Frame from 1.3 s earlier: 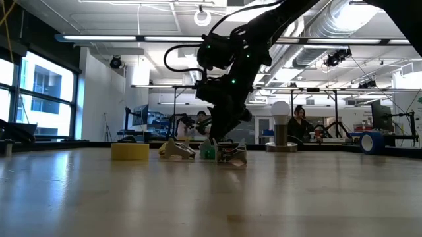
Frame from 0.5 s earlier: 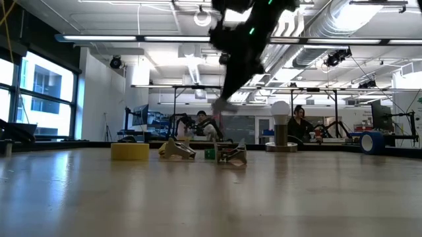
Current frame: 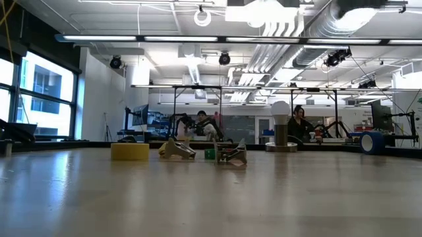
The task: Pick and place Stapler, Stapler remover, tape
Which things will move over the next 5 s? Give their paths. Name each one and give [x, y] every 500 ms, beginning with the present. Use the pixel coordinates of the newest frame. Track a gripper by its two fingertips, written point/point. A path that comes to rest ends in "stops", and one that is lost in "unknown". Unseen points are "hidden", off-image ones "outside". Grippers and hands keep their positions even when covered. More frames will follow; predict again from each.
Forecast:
yellow tape roll: [130, 151] [130, 151] [130, 151] [130, 151] [130, 151] [130, 151] [130, 151] [130, 151] [132, 151] [134, 151] [129, 139]
robot's left gripper: outside outside outside outside outside [109, 24]/[98, 22] [130, 63]/[122, 61] [138, 101]/[131, 98] [119, 149]/[111, 148] [137, 156]/[129, 156] [128, 144]/[126, 145]
robot's right gripper: [331, 6]/[331, 6] outside outside outside [392, 21]/[388, 30] [319, 14]/[316, 28] outside/[322, 11] outside outside outside outside

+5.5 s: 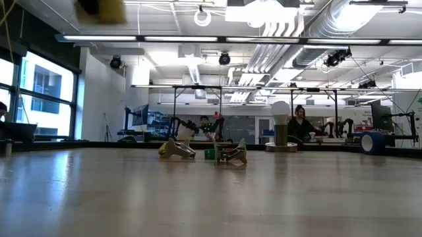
robot's left gripper: [100, 21]/[97, 19] outside outside outside outside outside [168, 58]/[173, 55] [174, 107]/[179, 104] [175, 126]/[181, 123] [170, 144]/[175, 142] [170, 144]/[176, 143]

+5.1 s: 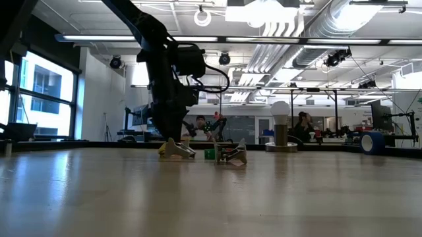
red stapler: hidden hidden hidden [180, 128] [195, 89] hidden [217, 11] [219, 13] [221, 15] [221, 22] [220, 30]
robot's left gripper: [170, 144]/[176, 143] [170, 145]/[176, 145] [169, 154]/[172, 154] [171, 141]/[172, 142] [205, 43]/[205, 41] outside [211, 34]/[210, 35] [215, 30]/[213, 30] [214, 30]/[213, 30] [215, 32]/[214, 32] [213, 38]/[212, 39]
robot's right gripper: outside outside [379, 22]/[364, 31] [328, 54]/[323, 55] outside outside [230, 28]/[236, 30] [218, 34]/[225, 32] [215, 26]/[221, 25] [209, 10]/[213, 10] [210, 28]/[213, 27]

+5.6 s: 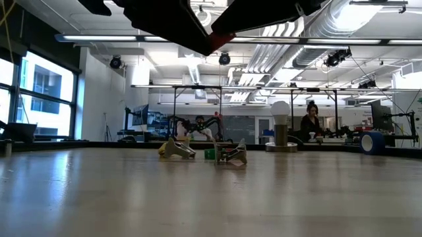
red stapler: [220, 40] [245, 60] hidden hidden hidden hidden hidden hidden hidden hidden hidden
robot's left gripper: [211, 42]/[209, 43] [215, 33]/[210, 34] [208, 44]/[200, 46] [206, 46]/[198, 48] [204, 47]/[197, 53] [193, 28]/[187, 30] outside outside outside outside outside
robot's right gripper: [216, 48]/[217, 47] [234, 60]/[235, 59] outside outside outside [327, 85]/[306, 99] [256, 103]/[252, 107] [236, 103]/[235, 106] [228, 122]/[227, 124] [192, 103]/[194, 107] [213, 117]/[214, 117]

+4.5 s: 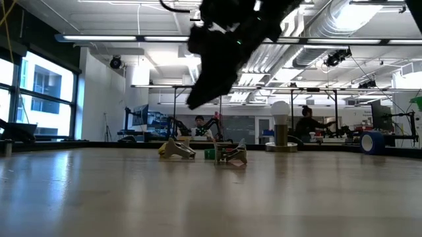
small dark red stapler: [230, 152] [230, 152] [230, 152] [230, 152] [230, 152] [230, 152] [247, 119] [264, 86] hidden hidden hidden
green plastic basket: [418, 103] [418, 103] [418, 103] [418, 103] [418, 103] [418, 103] [418, 103] [418, 103] [418, 103] [418, 103] [399, 121]
robot's right gripper: [192, 103]/[194, 107] [213, 117]/[214, 117] [230, 135]/[231, 135] [232, 144]/[234, 144] [233, 151]/[234, 150] [234, 164]/[234, 162] [241, 145]/[241, 144] [286, 58]/[286, 60] outside outside outside

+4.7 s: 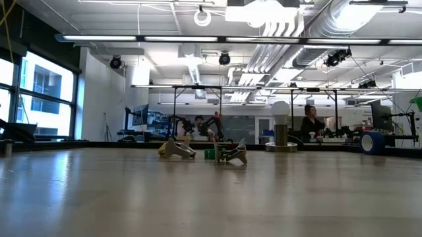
green plastic basket: [418, 103] [387, 133] [375, 145] stops
robot's left gripper: outside outside outside outside [95, 6]/[77, 8] [87, 17]/[71, 19] stops
robot's right gripper: outside [392, 122]/[383, 130] [401, 109]/[395, 125] outside/[254, 5] [213, 50]/[226, 59] [230, 101]/[244, 105] [231, 131]/[245, 136] [225, 130]/[239, 136] [226, 132]/[240, 138] [228, 133]/[241, 138] [229, 138]/[242, 142]

